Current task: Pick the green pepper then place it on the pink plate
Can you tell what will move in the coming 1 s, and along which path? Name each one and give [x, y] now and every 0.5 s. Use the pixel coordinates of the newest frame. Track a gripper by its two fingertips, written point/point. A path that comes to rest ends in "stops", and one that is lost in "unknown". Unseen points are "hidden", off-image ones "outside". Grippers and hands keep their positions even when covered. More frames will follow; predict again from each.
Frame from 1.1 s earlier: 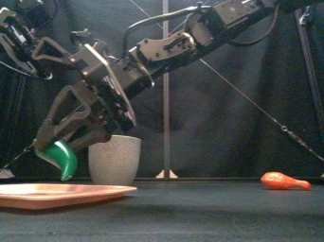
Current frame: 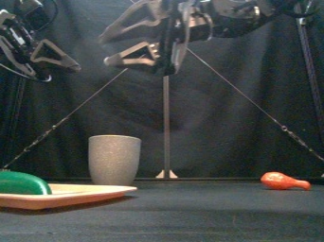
right gripper: [99, 40]/[105, 62] [175, 10]/[170, 31] [190, 25]/[184, 45]

